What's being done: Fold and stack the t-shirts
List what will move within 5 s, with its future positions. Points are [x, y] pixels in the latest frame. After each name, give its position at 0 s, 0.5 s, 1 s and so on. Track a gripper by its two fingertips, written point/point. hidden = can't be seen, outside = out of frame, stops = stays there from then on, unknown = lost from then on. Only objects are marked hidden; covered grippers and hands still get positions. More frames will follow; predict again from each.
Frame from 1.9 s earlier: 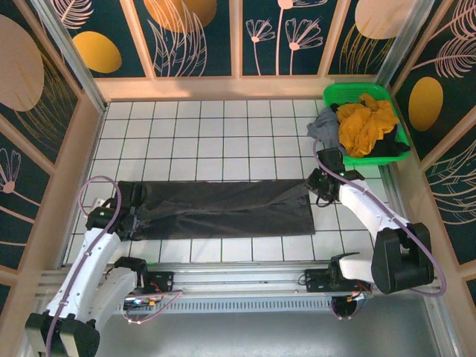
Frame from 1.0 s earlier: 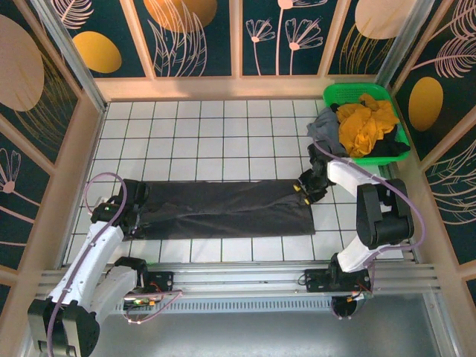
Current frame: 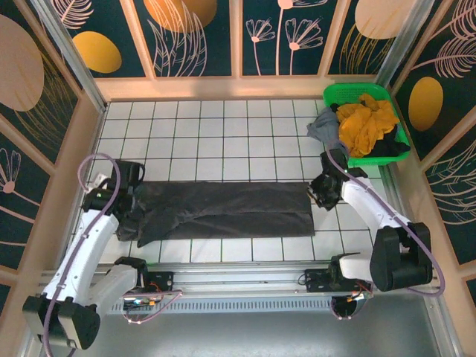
dark grey t-shirt: [216, 211] [216, 211] [216, 198] [216, 185] [216, 174] stops
robot's left gripper: [125, 201]/[130, 191] [149, 186]/[152, 182] [139, 165]/[141, 162] [152, 147]/[159, 141] [163, 171]/[170, 167] [166, 174]/[172, 171] [170, 174]/[170, 174] [176, 185]/[177, 185] [188, 204]/[194, 198] [151, 185]/[159, 176] [141, 181]/[146, 175]
robot's right gripper: [312, 197]/[314, 200] [295, 193]/[296, 194] [293, 174]/[293, 175] [281, 137]/[288, 141] [260, 153]/[268, 157] [260, 151]/[268, 156] [259, 151]/[267, 156] [259, 152]/[267, 158] [260, 160]/[267, 165] [257, 163]/[264, 168] [269, 166]/[276, 171]

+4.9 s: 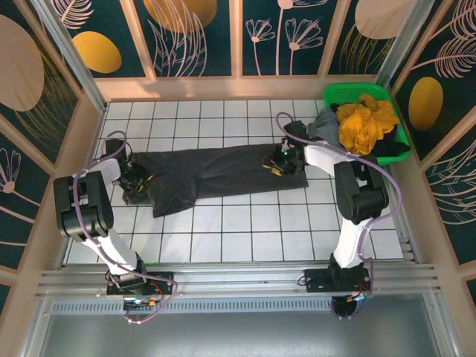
robot's left gripper: [142, 186]/[148, 178] [138, 176]/[143, 170] [146, 186]/[151, 180] [155, 192]/[162, 183] [145, 181]/[153, 174] [149, 181]/[149, 181] [139, 156]/[139, 156] [137, 159]/[139, 157] [146, 153]/[149, 150] [163, 184]/[163, 184] [146, 171]/[152, 166]

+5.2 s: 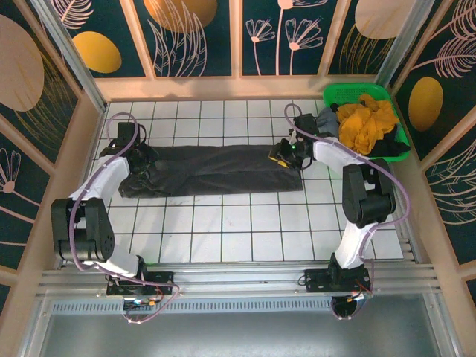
dark grey t-shirt: [213, 171] [219, 172] [226, 173] [233, 174] [233, 174] [232, 174] [228, 174] [225, 176] [225, 175] [222, 155] [221, 148]
robot's left gripper: [148, 162]/[152, 158] [165, 168]/[168, 164] [214, 127]/[216, 124] [245, 113]/[248, 107] [217, 142]/[223, 135] [212, 244]/[224, 237] [211, 251]/[220, 243] [218, 241]/[218, 241] [206, 241]/[206, 241] [203, 180]/[203, 180] [196, 155]/[203, 147]
robot's right gripper: [272, 157]/[279, 161] [282, 160]/[287, 162] [271, 215]/[276, 216] [244, 203]/[254, 208] [281, 216]/[293, 219] [271, 232]/[271, 232] [263, 236]/[263, 236] [262, 238]/[263, 239] [256, 235]/[256, 235] [249, 173]/[249, 173] [242, 142]/[251, 147]

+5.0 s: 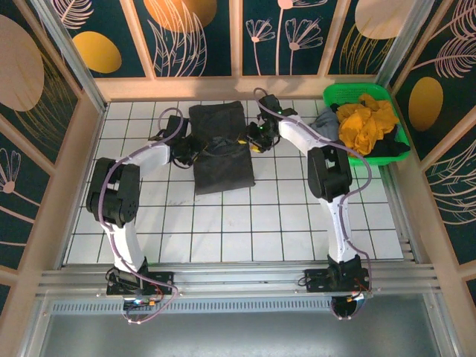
dark grey t-shirt: [221, 148] [221, 148] [221, 148] [227, 151] [236, 152] [238, 147] [240, 141] stops
robot's left gripper: [196, 156]/[204, 147] [187, 188]/[193, 178] [199, 196]/[205, 187] [203, 188]/[204, 187] [209, 185]/[209, 185] [213, 148]/[213, 147] [219, 120]/[219, 120] [214, 119]/[221, 108] [246, 167]/[253, 154] [251, 160]/[256, 149] [256, 160]/[262, 143]
robot's right gripper: [242, 142]/[251, 147] [253, 154]/[267, 162] [247, 174]/[257, 181] [250, 181]/[250, 181] [257, 200]/[258, 200] [263, 167]/[263, 167] [267, 134]/[267, 134] [275, 103]/[286, 121] [280, 138]/[292, 154] [286, 153]/[297, 170] [286, 155]/[297, 172]

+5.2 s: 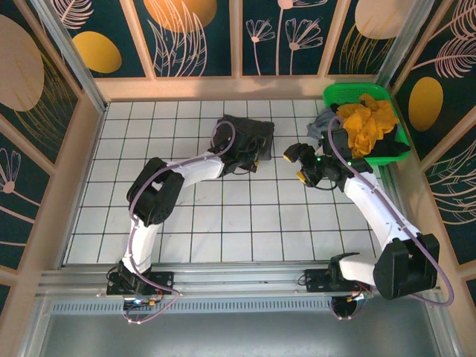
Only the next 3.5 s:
dark grey t-shirt: [242, 138] [239, 136] [198, 131] [139, 129] [131, 129] stops
robot's left gripper: [257, 161]/[262, 144] [263, 155]/[265, 148] [223, 147]/[223, 145] [152, 142]/[152, 141] [148, 150]/[156, 130] [127, 164]/[141, 144] [113, 185]/[137, 172] [115, 181]/[140, 171]
robot's right gripper: [286, 156]/[297, 173] [288, 158]/[299, 175] [289, 159]/[299, 176] [273, 158]/[284, 172] [261, 138]/[273, 153] [317, 124]/[334, 142] [325, 166]/[350, 176] [328, 165]/[353, 172]

